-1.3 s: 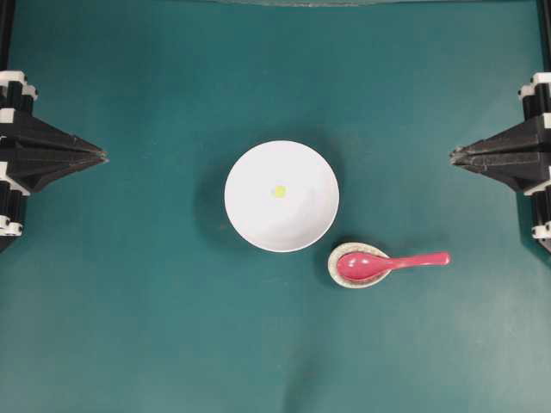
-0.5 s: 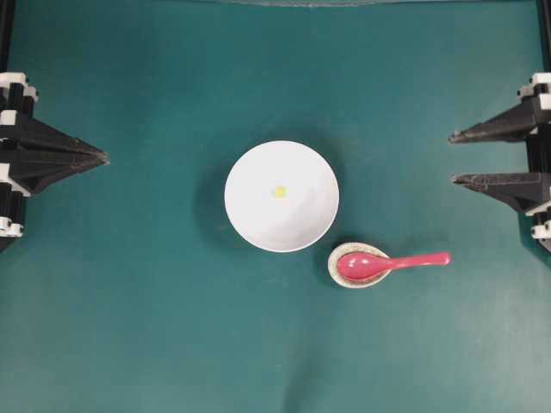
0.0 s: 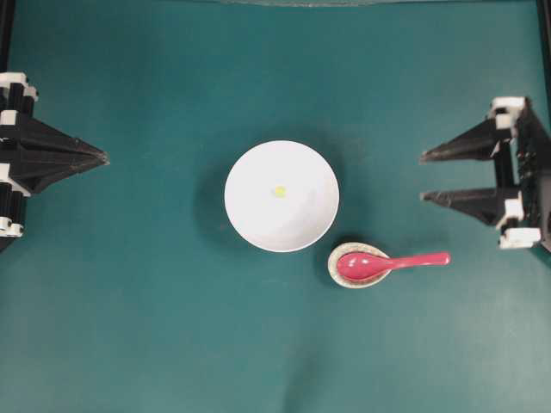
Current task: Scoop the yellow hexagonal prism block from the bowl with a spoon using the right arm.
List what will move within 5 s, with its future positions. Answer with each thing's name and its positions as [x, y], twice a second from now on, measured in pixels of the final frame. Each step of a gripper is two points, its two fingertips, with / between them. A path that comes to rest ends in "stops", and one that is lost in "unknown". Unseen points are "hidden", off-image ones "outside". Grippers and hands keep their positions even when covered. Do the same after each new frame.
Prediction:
red plastic spoon: [387, 264] [387, 264] [387, 264] [387, 264] [387, 264] [387, 264] [387, 264] [386, 264] [385, 265] [382, 249] [376, 217]
robot's right gripper: [434, 206]/[430, 144] [424, 242]/[416, 187] [419, 276]/[411, 223] [415, 281]/[410, 230] [413, 284]/[407, 234] [412, 288]/[406, 239] [412, 284]/[406, 243] [411, 280]/[407, 247] [410, 277]/[406, 247] [411, 270]/[407, 238] [399, 233]/[396, 200]

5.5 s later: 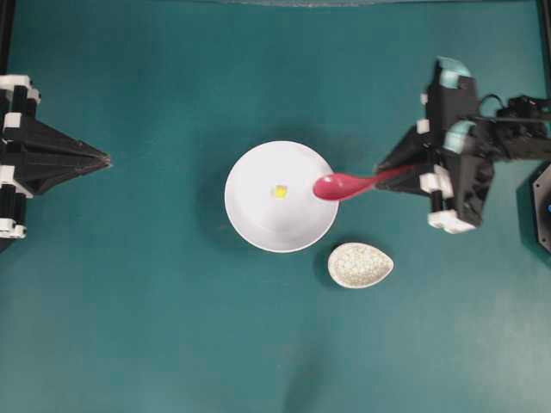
red plastic spoon: [361, 182] [344, 185] [327, 187] [310, 186] [294, 184] [285, 177] [297, 175] [319, 188] [329, 205] [326, 206] [316, 206]
yellow hexagonal block: [279, 192] [279, 192] [279, 192] [269, 193] [267, 199] [278, 204] [280, 204] [280, 204] [280, 204] [280, 204] [275, 200]
robot's right gripper: [384, 196]/[382, 163] [347, 195]/[345, 163] [331, 197]/[330, 167] [321, 195]/[319, 165] [310, 194]/[310, 165] [301, 192]/[301, 163] [315, 180]/[314, 147] [340, 194]/[341, 162] [343, 214]/[344, 185] [341, 216]/[341, 187] [330, 216]/[331, 187]

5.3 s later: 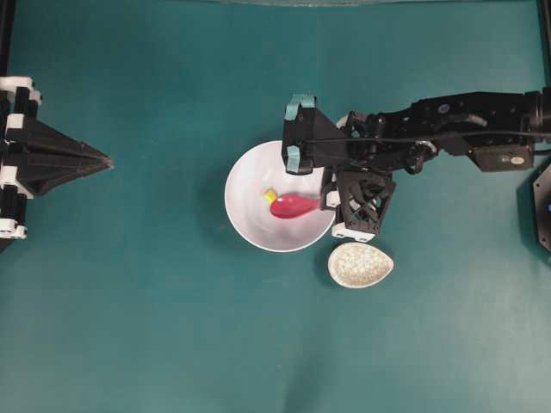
red plastic spoon: [308, 204] [294, 196] [289, 189] [287, 177] [305, 171] [344, 188] [353, 189] [344, 190] [330, 189] [320, 191] [305, 191]
yellow hexagonal block: [269, 195] [264, 183] [271, 188] [289, 218] [277, 194] [277, 194] [277, 194] [277, 194] [277, 194] [277, 194] [268, 193]
robot's right gripper: [323, 215]/[324, 186] [309, 208]/[311, 180] [305, 204]/[306, 175] [304, 191]/[305, 159] [321, 181]/[320, 147] [363, 198]/[361, 165] [376, 200]/[376, 168] [365, 199]/[365, 168] [351, 199]/[351, 168] [335, 201]/[335, 171] [320, 201]/[322, 171]

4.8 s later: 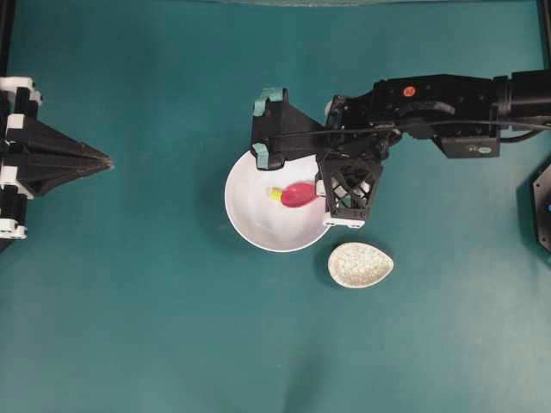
red plastic spoon: [313, 192] [294, 191] [277, 190] [273, 193] [278, 191] [279, 186] [287, 178] [291, 172] [291, 170] [291, 166] [292, 158]
yellow hexagonal block: [275, 194] [255, 192] [245, 188] [250, 189] [253, 187] [254, 182] [259, 175] [263, 168] [263, 165] [264, 162] [264, 155]
robot's right gripper: [326, 202]/[327, 172] [312, 200]/[313, 171] [293, 201]/[294, 171] [290, 208]/[292, 179] [294, 206]/[296, 176] [296, 200]/[298, 169] [307, 193]/[308, 160] [314, 187]/[315, 154] [316, 187]/[316, 153] [313, 182]/[312, 147] [318, 171]/[316, 135]

